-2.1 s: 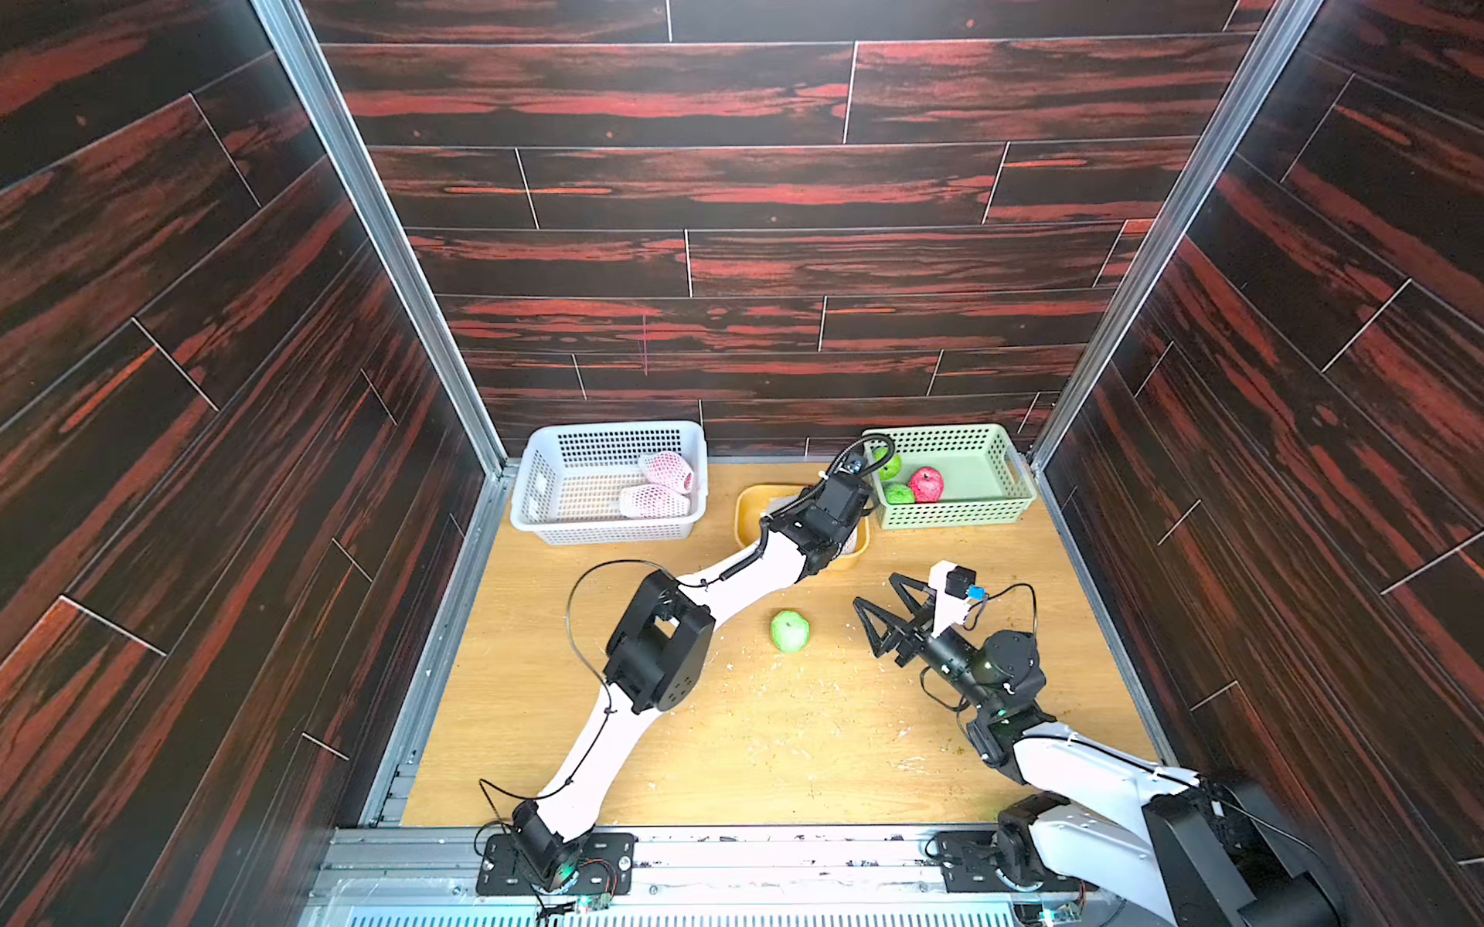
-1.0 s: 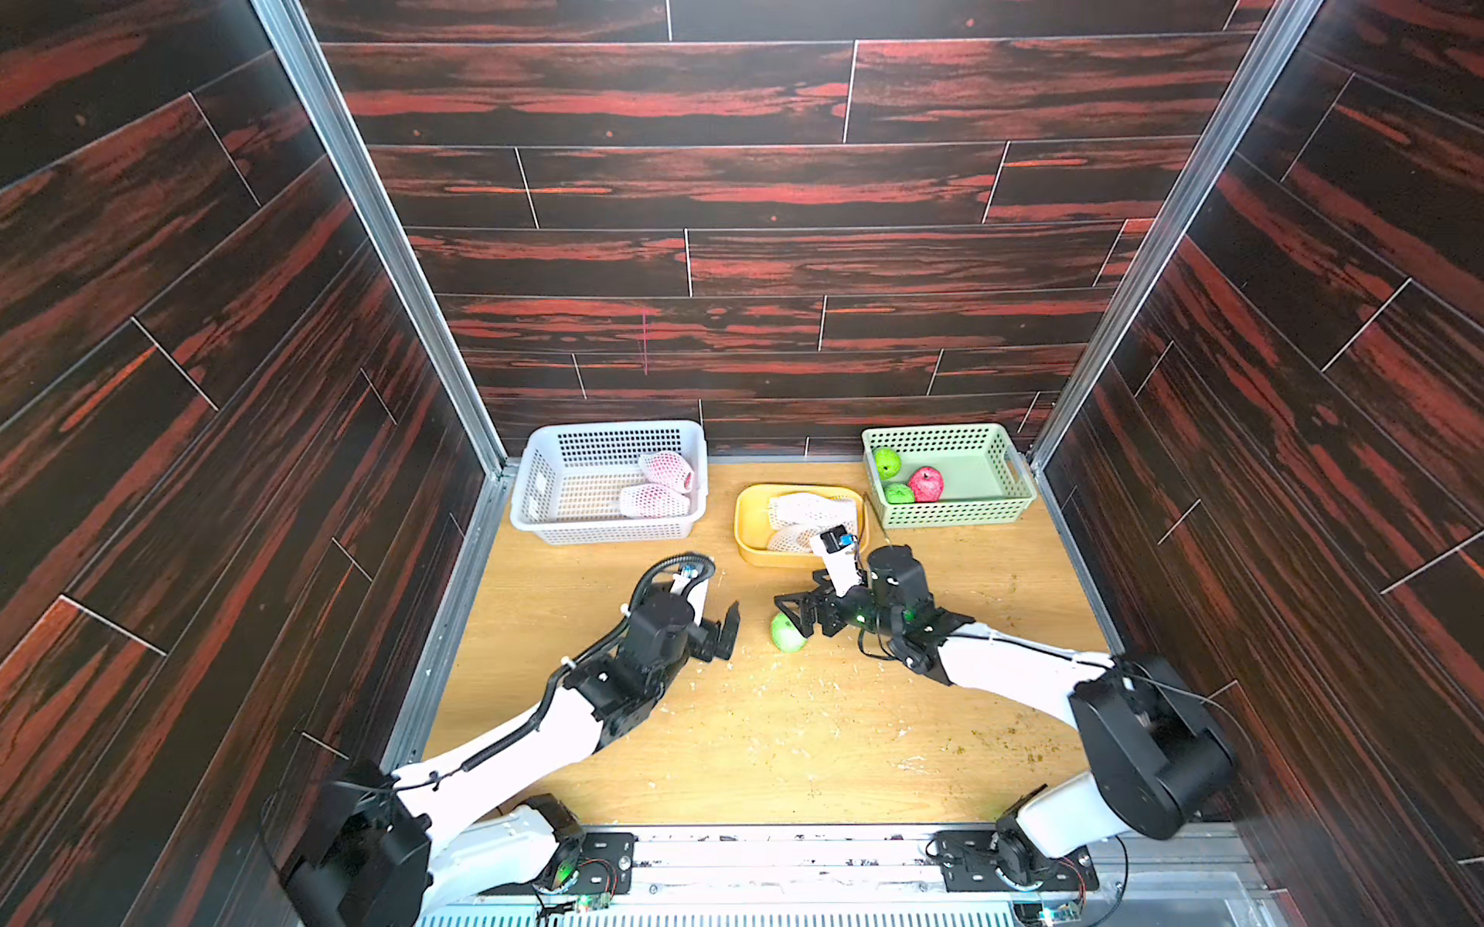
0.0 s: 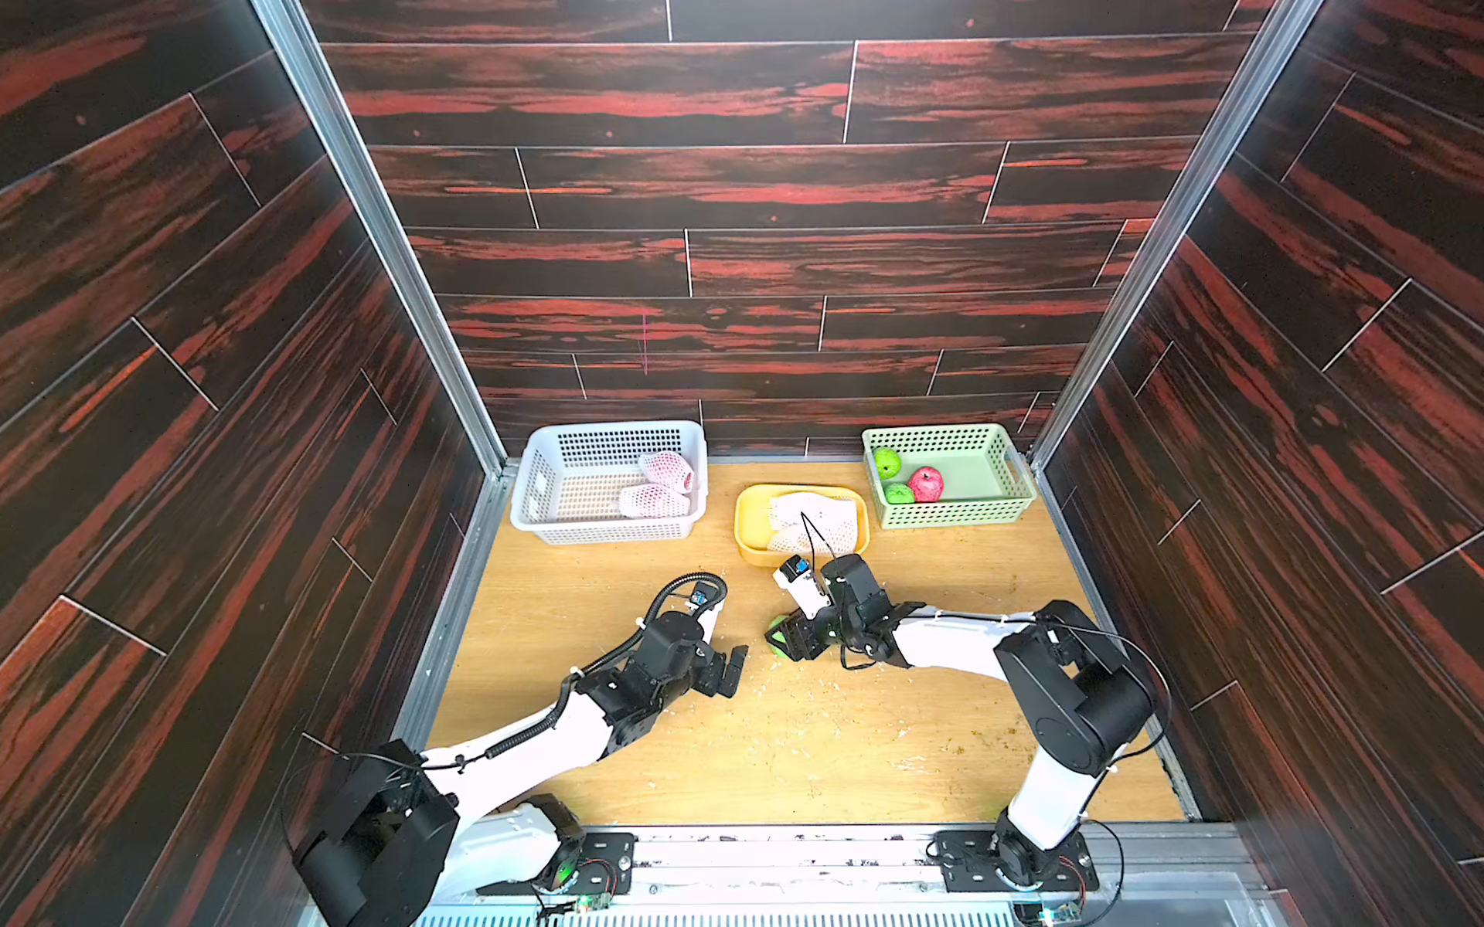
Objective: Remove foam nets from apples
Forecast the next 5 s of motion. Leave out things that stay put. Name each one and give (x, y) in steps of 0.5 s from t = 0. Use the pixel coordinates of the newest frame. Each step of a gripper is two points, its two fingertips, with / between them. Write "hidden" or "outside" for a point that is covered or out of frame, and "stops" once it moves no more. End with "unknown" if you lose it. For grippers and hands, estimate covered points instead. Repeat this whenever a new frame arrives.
green apple: (786, 635) (784, 635) (793, 621) (842, 496) (960, 443) (930, 433) (924, 444) (930, 459) stops
robot's left gripper: (692, 627)/(745, 651) (694, 626)/(747, 649) (697, 614)/(751, 638) (750, 524)/(804, 551) (820, 496)/(868, 524) (810, 504)/(859, 531) (728, 466)/(782, 480) (652, 452)/(705, 452) (627, 471)/(677, 467) (634, 455)/(681, 455) (638, 467)/(683, 455)
robot's right gripper: (767, 638)/(791, 620) (767, 642)/(793, 622) (771, 638)/(786, 626) (831, 490)/(848, 486) (949, 432)/(968, 437) (924, 423)/(940, 428) (911, 428)/(936, 436) (902, 427)/(927, 436) (861, 443)/(890, 435) (820, 566)/(842, 548) (819, 557)/(839, 534)

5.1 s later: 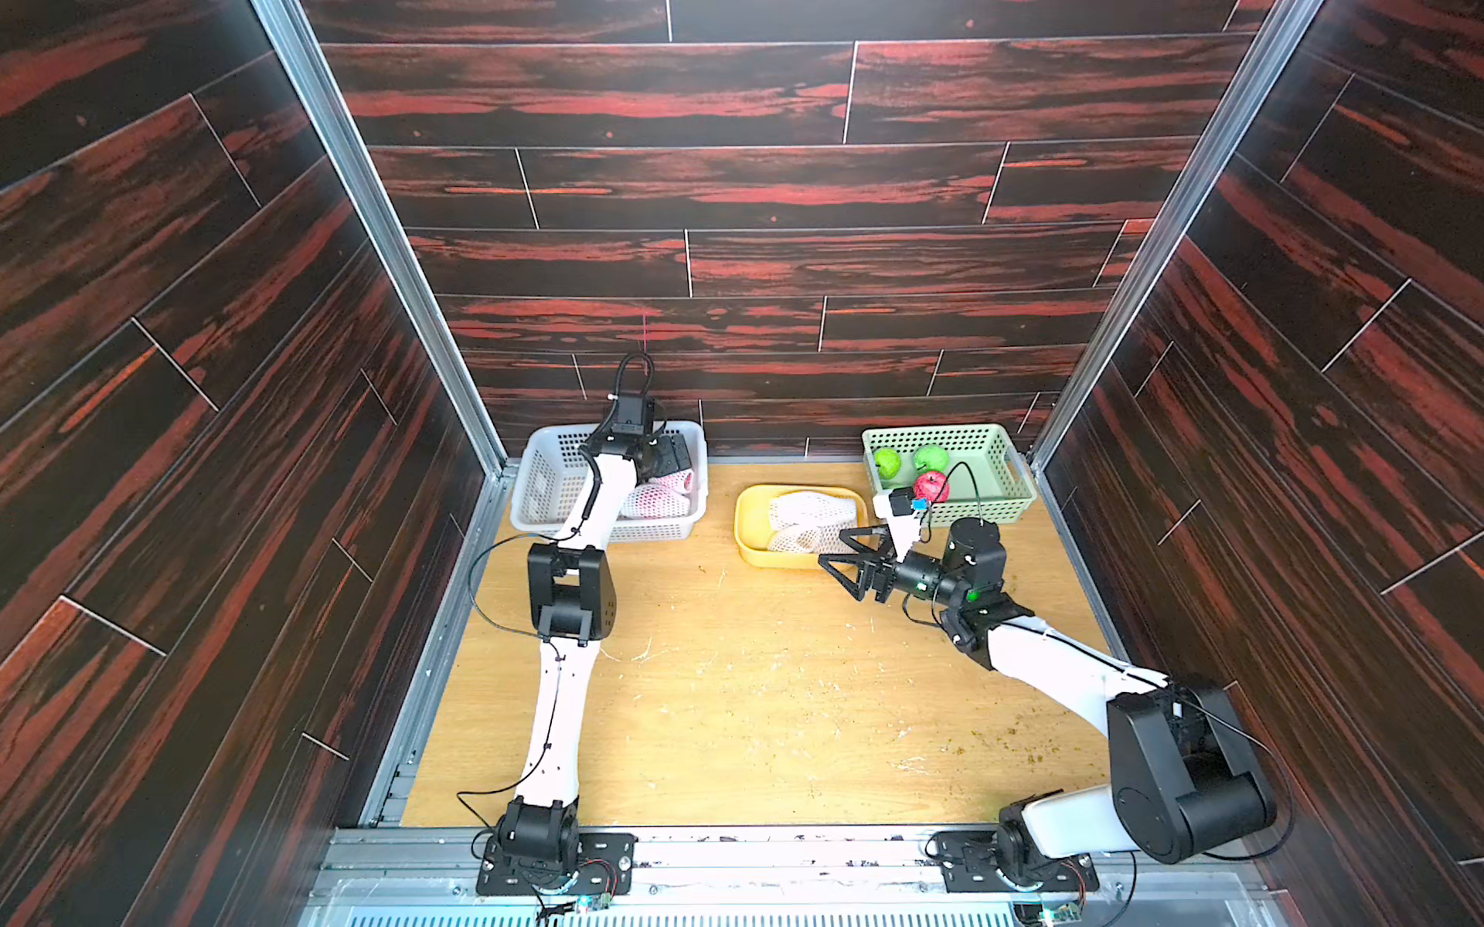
red apple: (668, 475) (668, 475) (668, 475) (667, 475) (665, 473) (662, 463) (678, 483) (713, 536) (752, 601) (774, 633) (783, 647)
white foam net: (668, 475) (668, 475) (668, 475) (667, 475) (665, 473) (662, 463) (678, 483) (713, 536) (752, 601) (774, 633) (783, 645)
robot's left gripper: (639, 470)/(683, 456) (641, 479)/(684, 463) (650, 472)/(684, 459) (651, 467)/(680, 456) (648, 462)/(677, 452) (642, 448)/(672, 439) (633, 452)/(666, 443) (688, 517)/(724, 516) (725, 613)/(759, 625) (726, 605)/(771, 620) (707, 610)/(752, 621)
robot's right gripper: (819, 558)/(839, 535) (819, 559)/(837, 534) (818, 559)/(834, 534) (818, 560)/(834, 535) (818, 561)/(834, 537) (818, 561)/(833, 537) (818, 555)/(833, 531) (817, 556)/(832, 532) (817, 568)/(831, 546) (814, 572)/(829, 555) (811, 591)/(835, 591)

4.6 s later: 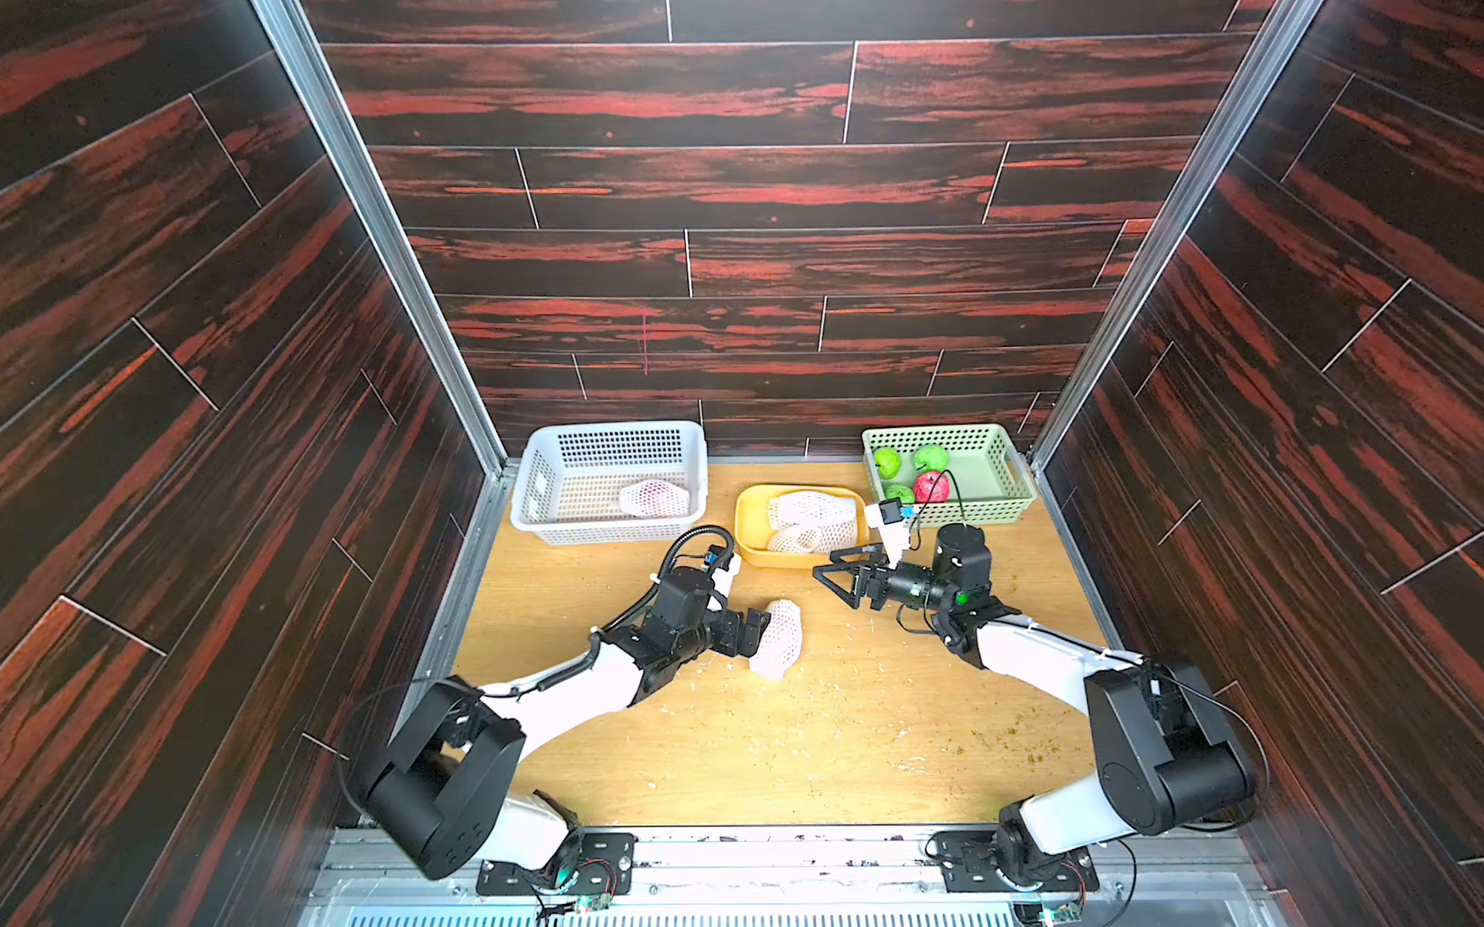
robot's left gripper: (723, 603)/(768, 618) (710, 612)/(754, 623) (716, 619)/(757, 631) (715, 619)/(756, 631) (710, 616)/(752, 628) (696, 602)/(740, 614) stops
robot's right gripper: (813, 571)/(830, 557) (810, 594)/(834, 597) (776, 622)/(799, 630) (763, 620)/(779, 627) (770, 614)/(775, 615) (767, 608)/(769, 606) (771, 610)/(773, 608) (781, 597)/(782, 596) stops

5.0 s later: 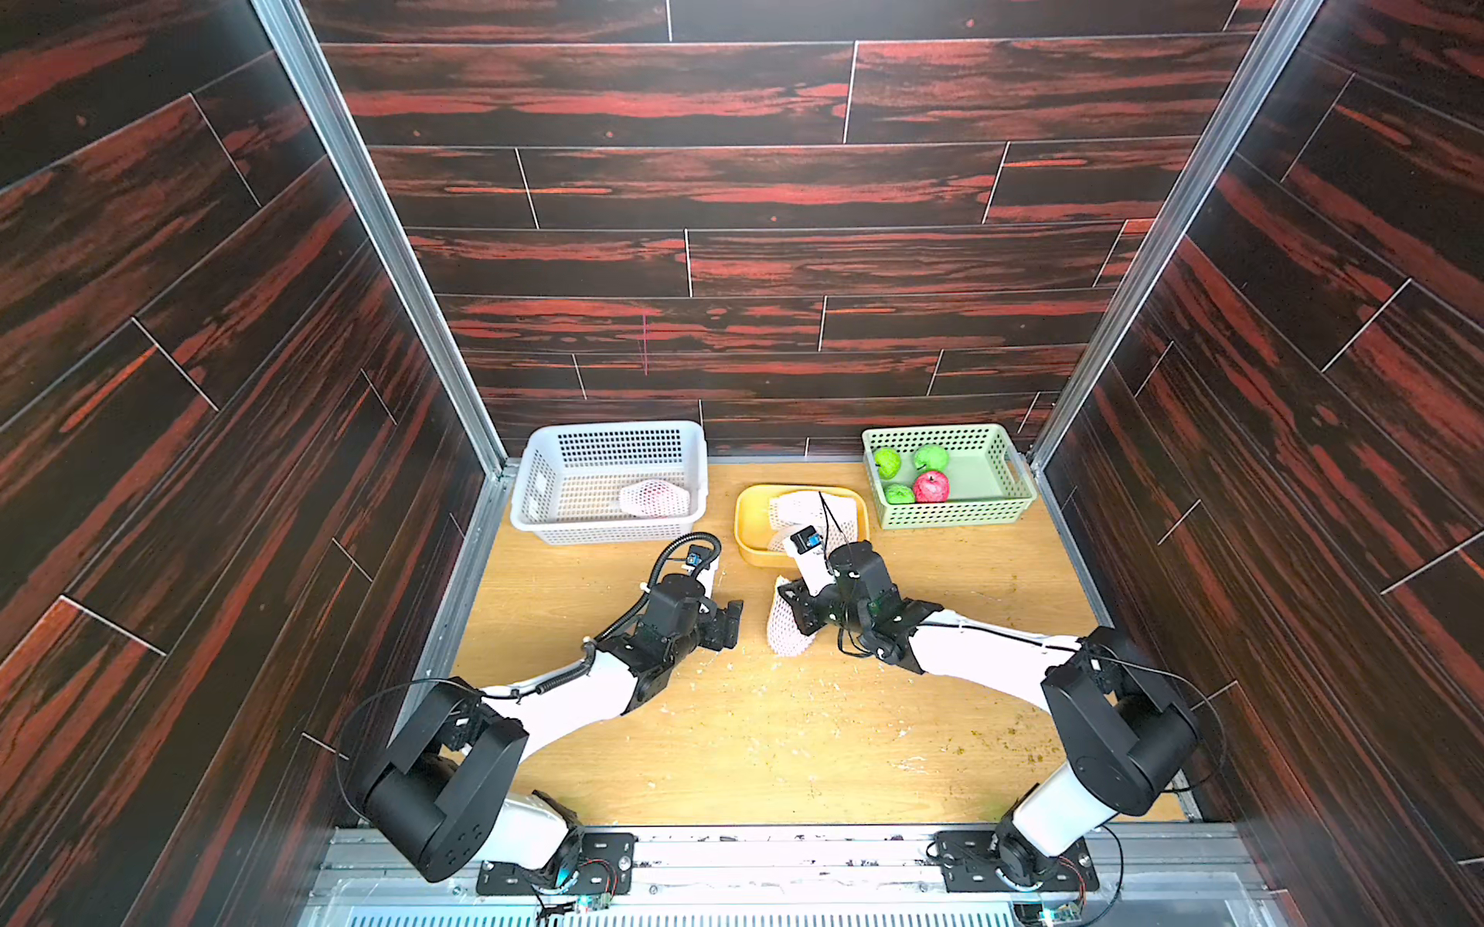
white foam net: (793, 619) (793, 616) (792, 617) (791, 619) (791, 615) (793, 608) (794, 587) (796, 531) (798, 500) (780, 510) (772, 516)
robot's right gripper: (779, 591)/(785, 588) (770, 602)/(801, 583) (767, 613)/(799, 590) (775, 608)/(787, 598) (781, 598)/(783, 597) (789, 588)/(791, 586) (782, 578)/(785, 576) (793, 458)/(794, 458) (801, 482)/(803, 483) (777, 492)/(779, 494) (783, 506)/(784, 507)

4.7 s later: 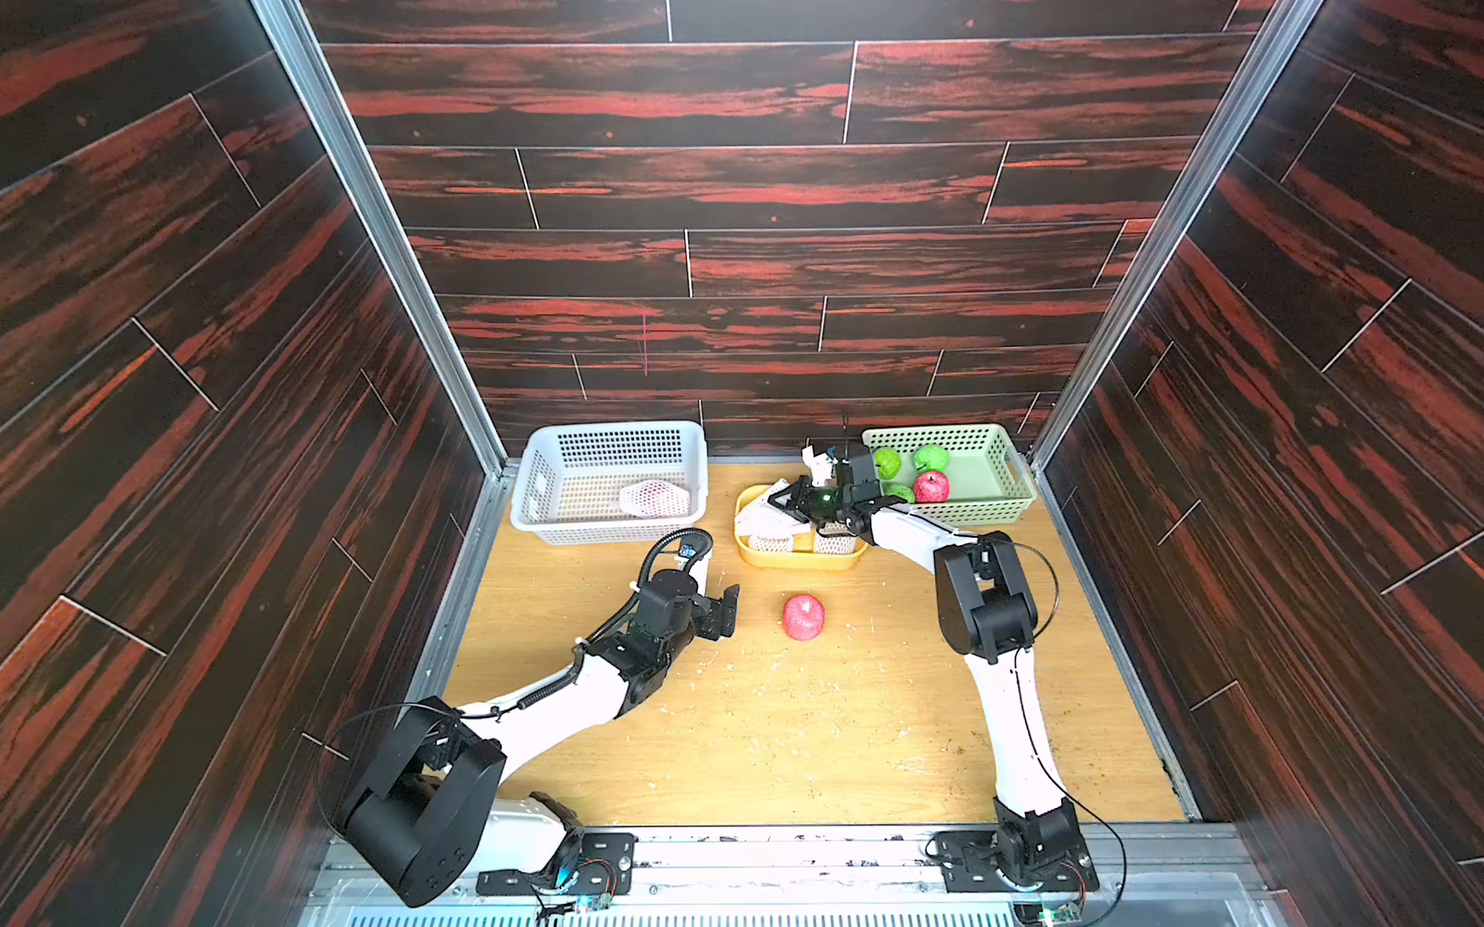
red apple: (802, 616) (802, 616) (802, 616) (802, 616) (802, 616) (802, 616) (802, 616) (802, 616) (801, 615) (818, 572) (916, 489)
white foam net: (772, 514) (772, 517) (772, 519) (780, 506) (793, 501) (812, 491) (827, 480) (842, 479) stops
robot's left gripper: (689, 577)/(736, 589) (689, 577)/(736, 589) (689, 579)/(736, 591) (688, 578)/(736, 591) (687, 578)/(736, 591) (689, 573)/(737, 586) (689, 574)/(737, 587) (688, 590)/(736, 606) (686, 604)/(734, 623) (688, 602)/(736, 621) (761, 486)/(811, 508)
robot's right gripper: (772, 498)/(773, 499) (786, 508)/(788, 509) (777, 506)/(793, 512) (786, 477)/(812, 481) (804, 498)/(833, 503) (835, 495)/(864, 502) (837, 508)/(866, 510) (797, 604)/(827, 589) (784, 626)/(821, 607) (781, 613)/(810, 599) (927, 434)/(960, 442)

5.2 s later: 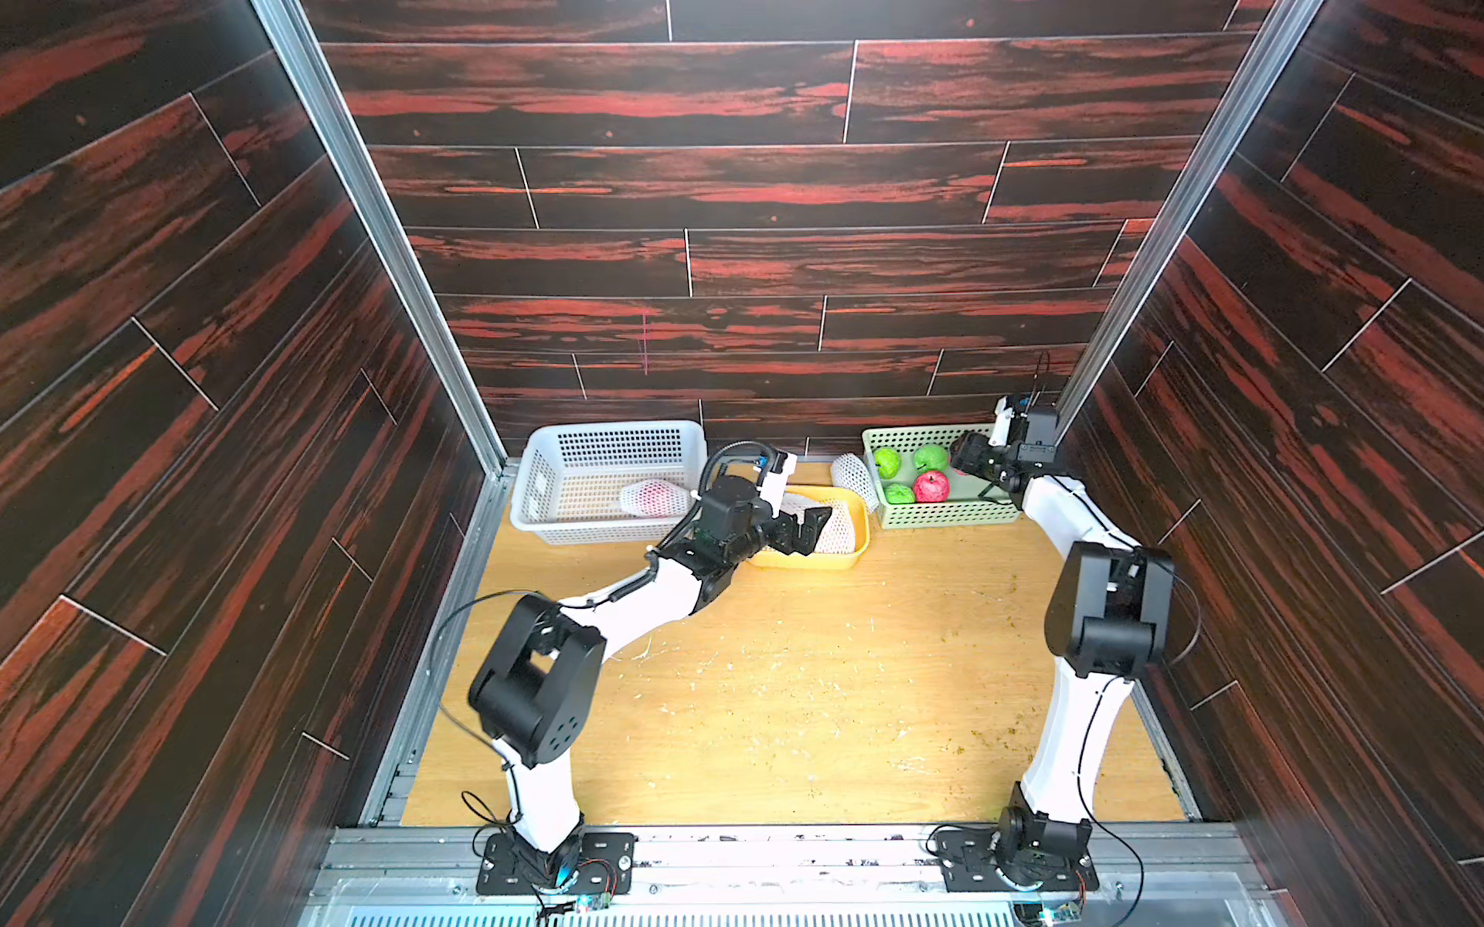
robot's left gripper: (783, 490)/(829, 510) (782, 503)/(828, 521) (765, 501)/(814, 522) (731, 497)/(784, 515) (713, 512)/(765, 527) (705, 515)/(757, 529) (703, 518)/(755, 531) stops
robot's right gripper: (955, 444)/(986, 456) (959, 441)/(989, 453) (955, 449)/(994, 464) (946, 412)/(986, 420) (843, 397)/(864, 392) (817, 446)/(837, 442) (830, 464)/(856, 461) (843, 465)/(876, 461) (845, 479)/(884, 481) (857, 484)/(869, 485) (853, 478)/(861, 479)

